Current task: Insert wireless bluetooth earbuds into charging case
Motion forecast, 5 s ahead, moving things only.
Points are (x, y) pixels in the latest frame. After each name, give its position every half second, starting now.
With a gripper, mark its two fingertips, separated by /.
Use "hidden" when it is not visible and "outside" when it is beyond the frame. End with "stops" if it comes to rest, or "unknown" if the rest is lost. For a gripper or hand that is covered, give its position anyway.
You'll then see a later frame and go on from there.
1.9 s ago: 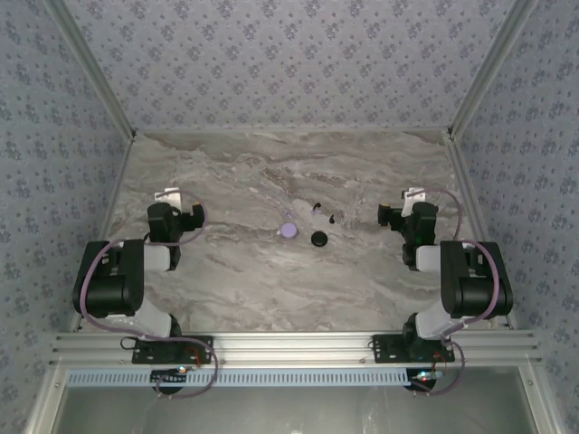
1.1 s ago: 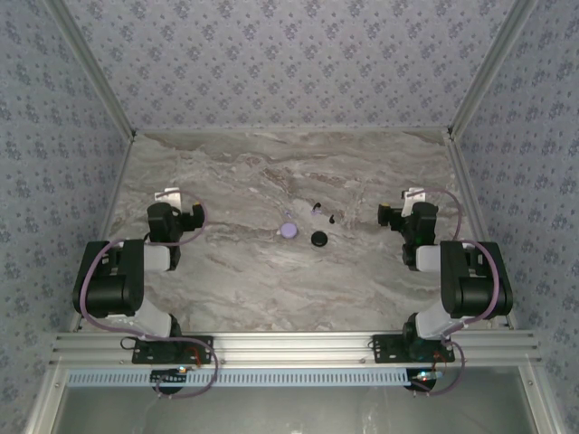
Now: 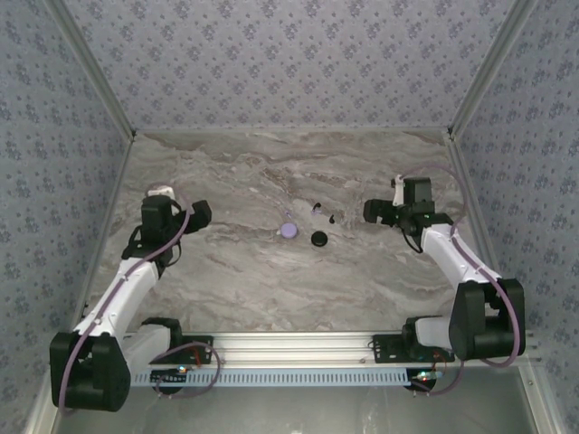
robot's left gripper: (173, 212)/(202, 203) (218, 225)/(246, 223) (249, 239)/(266, 240) (268, 244)/(280, 245) (275, 251)/(285, 251) (281, 248)/(291, 248) (291, 242)/(301, 241) (298, 242)/(308, 240) (301, 243)/(310, 241) (305, 242)/(313, 240) (308, 241)/(315, 239)
robot's right gripper: (371, 207)/(402, 209) (338, 228)/(361, 224) (326, 225)/(333, 223) (323, 224)/(327, 223) (326, 231)/(329, 230) (326, 241)/(330, 240) (331, 242)/(337, 242) (322, 237)/(330, 238) (320, 239)/(326, 241) stops

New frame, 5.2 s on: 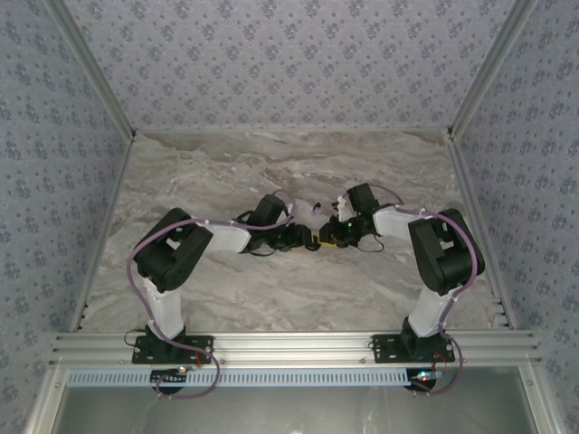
black round charging case: (312, 243) (312, 243) (312, 243) (312, 242) (311, 244) (310, 245) (309, 240) (305, 218) (302, 214) stops
robot's left gripper: (308, 241)/(316, 239) (309, 241)/(316, 238) (310, 241)/(317, 238) (314, 241)/(320, 239) (313, 241)/(320, 239) (310, 243)/(317, 241) (309, 240)/(313, 239) (306, 211)/(308, 211) stops
robot's right gripper: (319, 239)/(323, 241) (319, 239)/(323, 241) (320, 239)/(323, 240) (320, 241)/(323, 242) (322, 242)/(327, 243) (324, 242)/(329, 243) (327, 237)/(334, 238) (321, 215)/(328, 213) (311, 217)/(315, 212) (308, 217)/(310, 213) (306, 217)/(307, 215)

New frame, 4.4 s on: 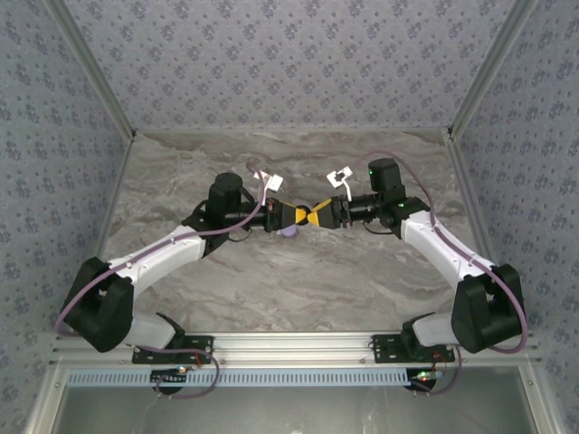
robot's left gripper: (303, 210)/(305, 212) (303, 210)/(305, 212) (302, 209)/(304, 210) (300, 210)/(304, 213) (300, 211)/(304, 213) (302, 215)/(304, 216) (303, 219)/(304, 221) (303, 223)/(304, 225) (304, 224)/(305, 226) (299, 211)/(305, 217) (299, 207)/(304, 213)
robot's right gripper: (308, 217)/(311, 212) (306, 217)/(308, 214) (307, 214)/(308, 213) (308, 208)/(309, 207) (307, 211)/(308, 209) (309, 217)/(312, 213) (310, 215)/(313, 208) (307, 220)/(309, 216) (307, 220)/(308, 217) (308, 211)/(309, 209) (308, 203)/(309, 201)

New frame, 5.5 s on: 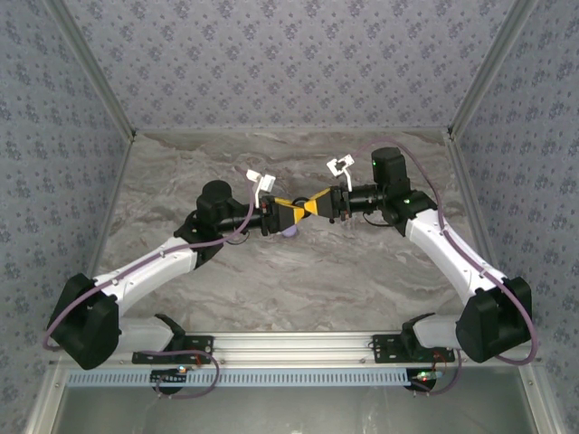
black round charging case: (301, 207) (301, 207) (303, 208) (300, 213) (301, 216) (302, 218) (304, 222) (299, 223) (294, 225) (290, 226) (288, 227)
robot's left gripper: (301, 206)/(304, 210) (301, 206)/(306, 211) (303, 208)/(305, 210) (299, 213)/(301, 217) (301, 216)/(303, 220) (302, 218)/(304, 223) (304, 223)/(305, 227) (297, 225)/(299, 229) (291, 227)/(293, 231) (286, 229)/(289, 232) (286, 229)/(288, 233)
robot's right gripper: (307, 203)/(308, 202) (307, 203)/(308, 201) (307, 205)/(310, 201) (313, 216)/(321, 209) (310, 219)/(318, 211) (310, 217)/(319, 209) (315, 209)/(326, 203) (335, 202)/(348, 199) (333, 202)/(339, 201) (331, 205)/(333, 205) (330, 211)/(333, 211)

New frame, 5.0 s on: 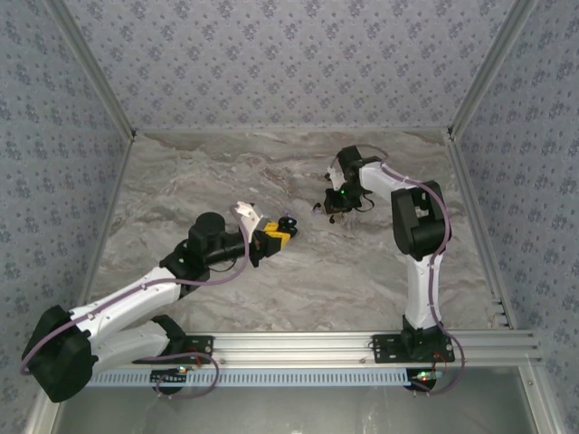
robot's right gripper: (330, 211)/(333, 211) (334, 214)/(337, 214) (337, 220)/(340, 219) (337, 225)/(342, 224) (330, 222)/(341, 221) stops

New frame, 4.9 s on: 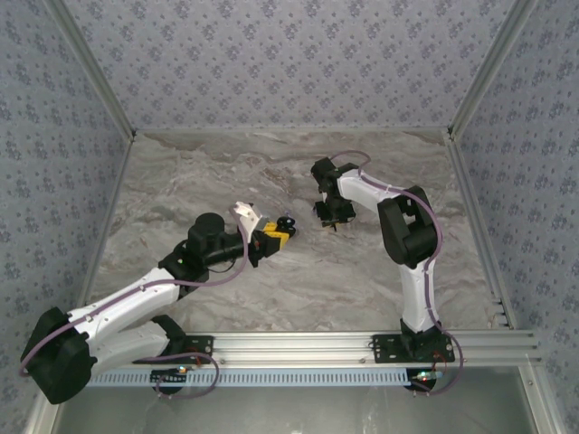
black round charging case: (286, 227) (287, 227) (289, 226) (294, 223) (298, 219) (303, 216) (305, 209) (305, 205) stops
robot's left gripper: (284, 229)/(287, 233) (286, 229)/(289, 232) (290, 227)/(293, 229) (294, 226)/(297, 228) (298, 221)/(301, 223) (302, 218)/(305, 220) (309, 210)/(312, 212) stops
robot's right gripper: (330, 223)/(336, 222) (329, 222)/(335, 222) (325, 212)/(330, 212) (322, 201)/(326, 200) (319, 192)/(323, 191) (311, 190)/(316, 189) stops

